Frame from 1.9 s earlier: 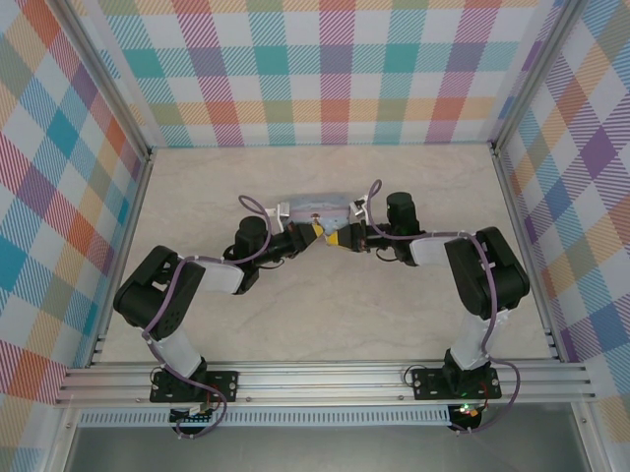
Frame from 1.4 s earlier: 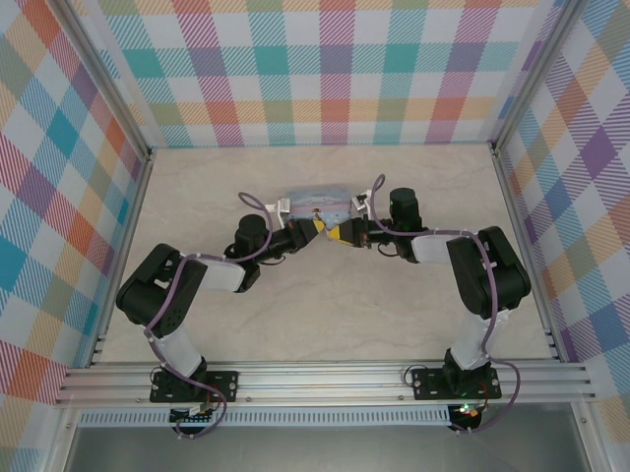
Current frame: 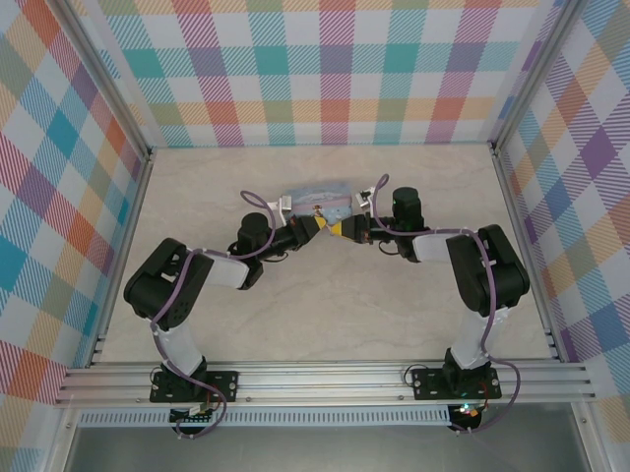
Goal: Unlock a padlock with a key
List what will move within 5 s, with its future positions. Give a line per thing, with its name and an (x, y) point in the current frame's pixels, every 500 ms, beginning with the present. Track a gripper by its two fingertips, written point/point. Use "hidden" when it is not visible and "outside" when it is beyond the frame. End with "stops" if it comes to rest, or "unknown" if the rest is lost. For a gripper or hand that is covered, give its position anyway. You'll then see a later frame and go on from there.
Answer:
small teal padlock: (321, 217) (320, 216) (319, 213) (317, 210) (319, 213) (322, 224) (322, 230) stops
small silver key: (329, 228) (328, 226) (326, 223) (324, 220) (326, 223) (328, 234) (329, 240) (329, 241) hidden hidden hidden
robot's left gripper: (325, 222)/(326, 221) (324, 220)/(325, 219) (324, 218)/(325, 218) (322, 214)/(323, 213) (326, 221)/(327, 220) (329, 232)/(330, 231) (325, 234)/(325, 232) stops
robot's right gripper: (332, 225)/(332, 225) (330, 223)/(330, 223) (328, 219)/(328, 219) (324, 212)/(324, 212) (328, 220)/(330, 221) (344, 236)/(352, 236) (337, 252)/(350, 238) (334, 246)/(344, 230) (330, 242)/(336, 231) (331, 239)/(334, 232) (331, 238)/(332, 236)

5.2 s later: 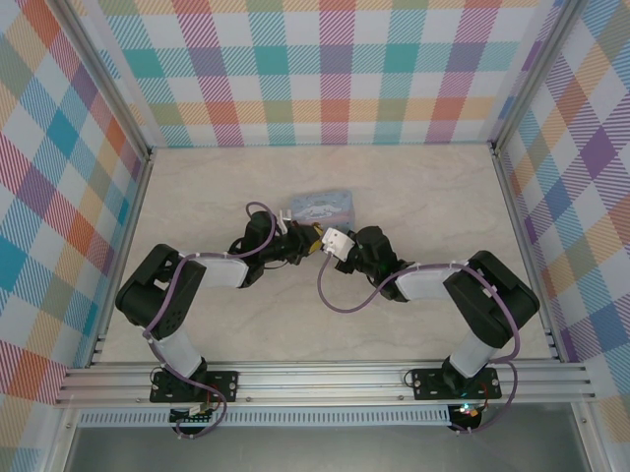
small teal padlock: (319, 232) (318, 233) (318, 234) (316, 233) (315, 234) (315, 241) (315, 248) (314, 250) stops
small silver key: hidden (323, 245) (324, 244) (322, 243) (321, 244) (321, 251) (321, 257) (320, 260) stops
robot's left gripper: (322, 235)/(323, 234) (321, 238)/(322, 237) (321, 239)/(322, 238) (319, 237)/(320, 236) (319, 236)/(320, 235) (318, 243)/(319, 242) (317, 251)/(319, 249) (301, 257)/(312, 249) (265, 228)/(282, 215) (281, 215)/(294, 205) (292, 218)/(304, 209)
robot's right gripper: (330, 238)/(331, 236) (327, 242)/(327, 241) (325, 244)/(325, 244) (321, 243)/(321, 243) (320, 243)/(320, 243) (325, 251)/(331, 246) (338, 245)/(351, 238) (350, 234)/(371, 231) (348, 231)/(370, 233) (341, 226)/(361, 231) (336, 215)/(356, 222)

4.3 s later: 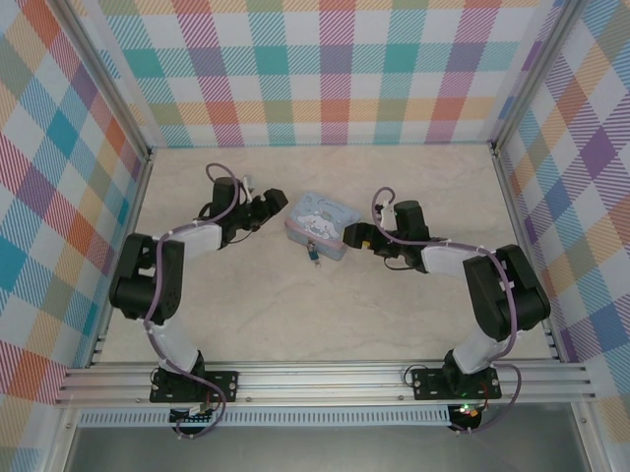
robot's left gripper: (271, 212)/(287, 200) (292, 217)/(304, 207) (289, 228)/(301, 218) (278, 223)/(293, 214) (276, 217)/(292, 207) (294, 206)/(308, 197) (303, 206)/(317, 196) stops
robot's right gripper: (344, 232)/(365, 237) (338, 221)/(358, 227) (332, 209)/(352, 214) (351, 197)/(376, 199) (316, 253)/(337, 250) (316, 253)/(331, 251) (316, 254)/(330, 253) (316, 254)/(327, 253) (317, 254)/(325, 252) (317, 254)/(325, 253) (322, 256)/(327, 255)

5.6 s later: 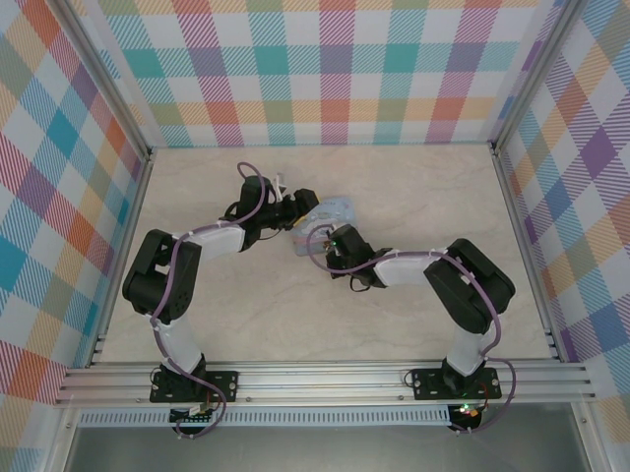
small teal padlock: hidden hidden (337, 256) (337, 256) (337, 256) (338, 256) hidden hidden (350, 249) (352, 245) hidden
robot's left gripper: (306, 211)/(319, 200) (307, 211)/(320, 201) (305, 202)/(319, 191) (306, 201)/(320, 191) (309, 195)/(324, 185) (309, 194)/(327, 187) (301, 216)/(320, 214) (300, 216)/(320, 219) (301, 215)/(321, 220) stops
robot's right gripper: (334, 254)/(337, 253) (336, 257)/(345, 252) (341, 257)/(359, 249) (339, 259)/(350, 255) (337, 254)/(344, 252) (339, 252)/(341, 251) (345, 251)/(346, 251) (347, 250)/(348, 250) (351, 245)/(352, 245) (353, 241)/(354, 241) (354, 228)/(355, 229)

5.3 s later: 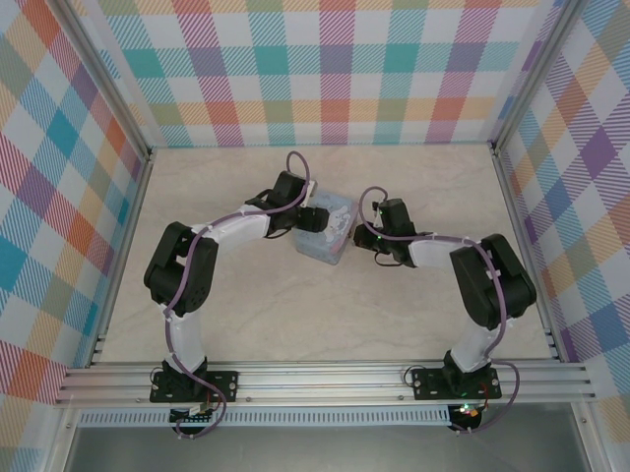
small teal padlock: hidden (366, 240) (356, 281) (356, 289) stops
small silver key: hidden (366, 252) (357, 291) (355, 298) stops
robot's left gripper: (300, 212)/(323, 219) (286, 186)/(316, 190) (249, 202)/(280, 201) (240, 204)/(272, 201) (215, 200)/(248, 193) (187, 234)/(220, 222) (180, 253)/(214, 240) (184, 249)/(219, 240) (198, 235)/(232, 233) (204, 231)/(237, 231) (203, 231)/(236, 230)
robot's right gripper: (358, 230)/(359, 230) (370, 235)/(371, 236) (359, 283)/(359, 283) (357, 289)/(362, 291) (382, 256)/(398, 259) (418, 237)/(452, 240) (423, 234)/(456, 236) (416, 229)/(448, 227) (416, 222)/(449, 221) stops

